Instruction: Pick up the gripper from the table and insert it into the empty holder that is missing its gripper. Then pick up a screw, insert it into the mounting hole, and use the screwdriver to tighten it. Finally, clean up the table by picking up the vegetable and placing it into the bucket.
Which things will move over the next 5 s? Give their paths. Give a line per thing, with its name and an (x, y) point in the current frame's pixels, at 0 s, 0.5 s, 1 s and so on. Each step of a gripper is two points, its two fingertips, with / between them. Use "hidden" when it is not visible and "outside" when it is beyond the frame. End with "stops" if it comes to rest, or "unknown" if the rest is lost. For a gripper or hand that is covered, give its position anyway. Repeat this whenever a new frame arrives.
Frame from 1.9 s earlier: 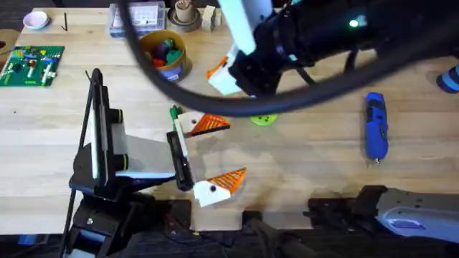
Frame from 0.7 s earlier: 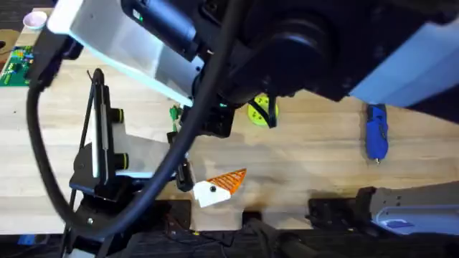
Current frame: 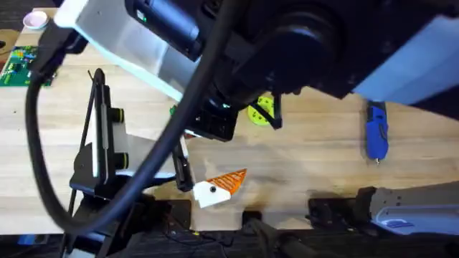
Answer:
right gripper: (194, 123)/(194, 120) (194, 123)/(194, 120) (194, 123)/(194, 120) (194, 123)/(194, 120) (193, 136)/(189, 115) (297, 67)/(319, 47) (324, 81)/(349, 71) (352, 94)/(379, 95) (366, 104)/(395, 111) (361, 110)/(390, 115) (356, 115)/(386, 118)

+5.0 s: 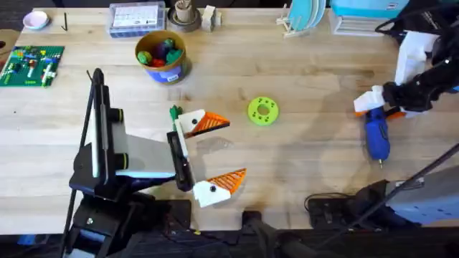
blue electric screwdriver: (377, 128) (376, 128) (376, 127) (377, 127) (376, 125) (378, 116) (383, 91) (388, 58) (380, 32) (324, 32) (267, 32)
small black screw: (194, 122) (194, 122) (194, 122) (194, 122) (194, 122) (194, 122) (196, 127) (198, 136) (200, 143) stops
left gripper: (230, 124)/(246, 168) (230, 124)/(246, 168) (230, 124)/(246, 168) (230, 124)/(246, 168) (230, 124)/(246, 168) (230, 124)/(246, 168) (232, 129)/(244, 163) (235, 137)/(240, 153) (237, 143)/(237, 145) stops
right gripper: (356, 115)/(386, 118) (361, 117)/(385, 119) (360, 116)/(386, 119) (359, 114)/(386, 118) (362, 111)/(387, 115) (369, 102)/(392, 107) (380, 74)/(401, 81) (391, 36)/(411, 45) (388, 5)/(407, 14) (329, 7)/(345, 7) (269, 9)/(283, 0)

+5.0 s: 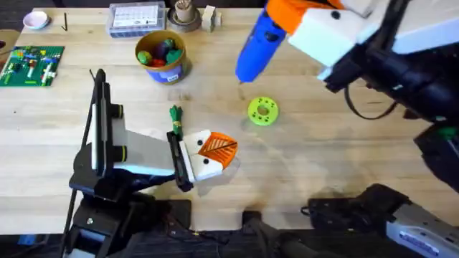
blue electric screwdriver: (267, 32) (223, 47) (200, 72) (191, 80) (192, 81) (193, 82) (191, 82) (191, 82) (219, 54) (263, 54) (289, 68)
right gripper: (269, 9)/(283, 0) (212, 42)/(233, 18) (182, 99)/(198, 67) (176, 105)/(189, 75) (177, 106)/(190, 76) (178, 106)/(190, 77) (176, 105)/(189, 76) (176, 104)/(189, 75) (208, 54)/(224, 30) (251, 45)/(269, 28) (276, 70)/(284, 55)

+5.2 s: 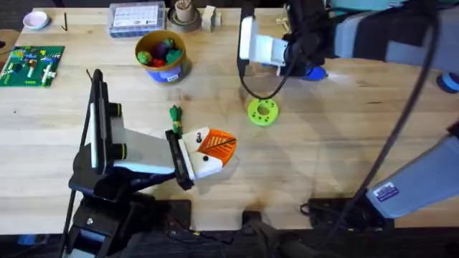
small black screw: (199, 137) (199, 137) (199, 137) (193, 120) (169, 115) hidden hidden hidden hidden hidden hidden
left gripper: (235, 138)/(236, 140) (235, 138)/(236, 140) (235, 138)/(236, 140) (229, 123)/(244, 157) (204, 115)/(233, 143) (188, 113)/(212, 137) (174, 112)/(190, 134) (166, 111)/(171, 130) (178, 110)/(163, 125) (190, 109)/(155, 120) (193, 116)/(158, 126)
right gripper: (282, 75)/(285, 61) (282, 76)/(286, 56) (281, 77)/(287, 50) (284, 59)/(286, 44) (285, 46)/(287, 34) (284, 40)/(287, 28) (283, 36)/(285, 24) (282, 32)/(284, 20) (283, 31)/(285, 19) (284, 30)/(286, 18) (296, 22)/(300, 9)

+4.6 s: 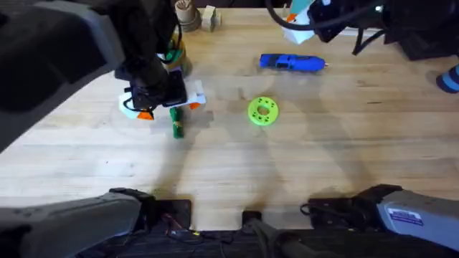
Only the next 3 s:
green toy vegetable bundle: (176, 122) (176, 122) (176, 122) (176, 117) (159, 43) (161, 47) (160, 50)
left gripper: (192, 109)/(153, 119) (193, 118)/(160, 128) (186, 123)/(172, 130) (180, 123)/(174, 124) (164, 47)/(157, 49) (165, 51)/(158, 54) (172, 48)/(149, 57)
right gripper: (284, 30)/(286, 18) (299, 20)/(303, 7) (305, 16)/(310, 3) stops

